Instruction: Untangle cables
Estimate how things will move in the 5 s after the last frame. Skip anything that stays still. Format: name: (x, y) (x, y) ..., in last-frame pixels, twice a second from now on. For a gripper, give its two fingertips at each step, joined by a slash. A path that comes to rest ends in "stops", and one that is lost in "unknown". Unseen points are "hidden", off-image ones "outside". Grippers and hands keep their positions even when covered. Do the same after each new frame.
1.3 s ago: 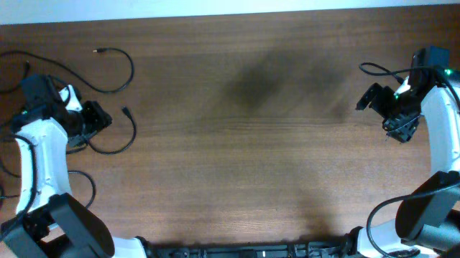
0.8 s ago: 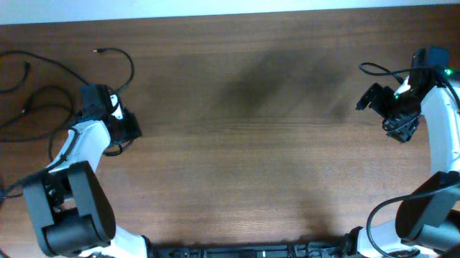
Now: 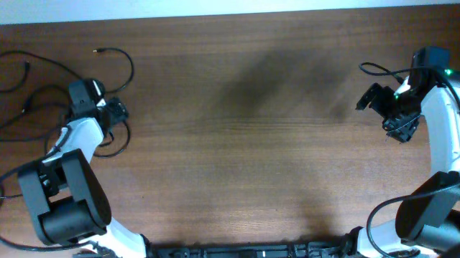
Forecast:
black looped cable: (60, 123) (57, 123) (55, 125) (49, 127) (44, 130) stops
robot's left gripper: (100, 119)/(119, 110) (57, 124)/(77, 114) (68, 119)/(68, 119) (32, 101)/(32, 101) (10, 118)/(40, 99) (17, 167)/(27, 145) (3, 158)/(25, 137) (97, 80)/(117, 61) (189, 96)/(221, 99) (158, 141)/(196, 152) (158, 143)/(196, 154)
robot's right gripper: (358, 108)/(386, 132) (358, 108)/(386, 132) (357, 108)/(386, 132) (358, 108)/(386, 132) (358, 108)/(386, 132) (358, 108)/(386, 131) (358, 108)/(386, 132) (358, 106)/(386, 130) (339, 150)/(373, 158) (345, 187)/(385, 191) (345, 187)/(385, 191)

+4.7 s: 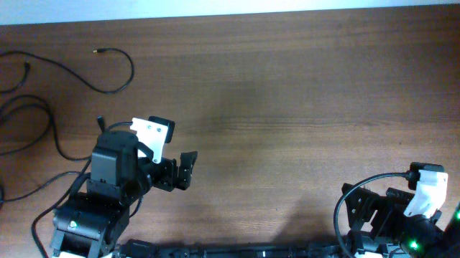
robot's left gripper: (158, 143)/(196, 154) (158, 143)/(196, 154) (158, 144)/(196, 155) (158, 144)/(196, 155) (158, 144)/(196, 155) (158, 144)/(196, 155) (140, 158)/(178, 166) (130, 147)/(169, 152) (120, 151)/(159, 150) stops
robot's right gripper: (345, 187)/(385, 191) (347, 172)/(390, 168) (316, 146)/(352, 133) (315, 147)/(352, 137) (328, 142)/(366, 138) stops

